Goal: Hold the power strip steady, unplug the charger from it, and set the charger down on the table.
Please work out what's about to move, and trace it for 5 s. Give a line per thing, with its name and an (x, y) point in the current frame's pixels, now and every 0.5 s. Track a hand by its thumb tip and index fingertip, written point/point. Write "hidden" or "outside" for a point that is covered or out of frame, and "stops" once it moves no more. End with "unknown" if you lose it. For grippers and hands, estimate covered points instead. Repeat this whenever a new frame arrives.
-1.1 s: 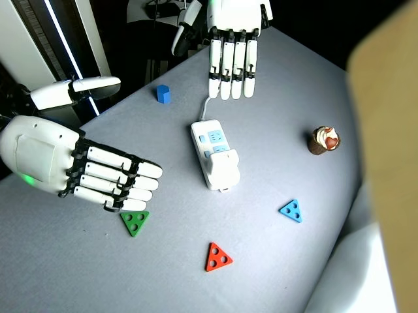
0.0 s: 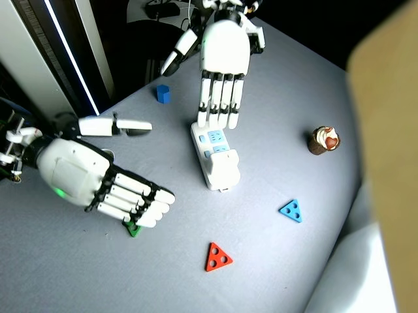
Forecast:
left robot hand: (151, 127)/(174, 198) (169, 143)/(201, 196) (184, 141)/(215, 191) (188, 138)/(220, 186) (200, 139)/(231, 185) (212, 140)/(242, 184) (218, 147)/(245, 182) (220, 152)/(240, 176) (219, 154)/(234, 173) (220, 153)/(235, 172) (222, 152)/(237, 171)
right robot hand: (163, 74)/(201, 126) (163, 90)/(198, 140) (161, 96)/(196, 145) stops

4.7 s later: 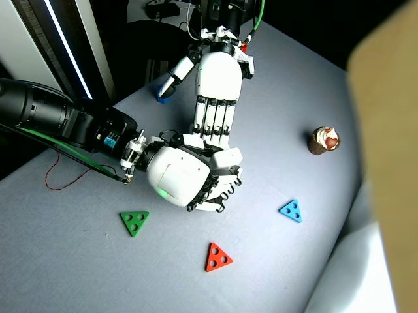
white charger: (225, 161) (226, 161) (226, 160) (230, 154) (232, 140) (211, 140) (191, 158) (194, 174) (197, 185) stops
left robot hand: (221, 152)/(236, 171) (222, 152)/(237, 171) (222, 151)/(237, 170) (226, 145)/(241, 164) (226, 132)/(243, 150) (204, 134)/(223, 149) (184, 150)/(202, 160) (187, 160)/(204, 160) (181, 149)/(206, 154) (164, 102)/(205, 148) (152, 66)/(193, 149)
right robot hand: (161, 96)/(195, 145) (159, 98)/(195, 145) (159, 98)/(195, 145) (159, 99)/(195, 146) (158, 99)/(195, 146) (158, 99)/(195, 146) (158, 99)/(195, 146) (158, 99)/(195, 147) (158, 99)/(195, 146) (158, 97)/(194, 145) (163, 90)/(202, 140)

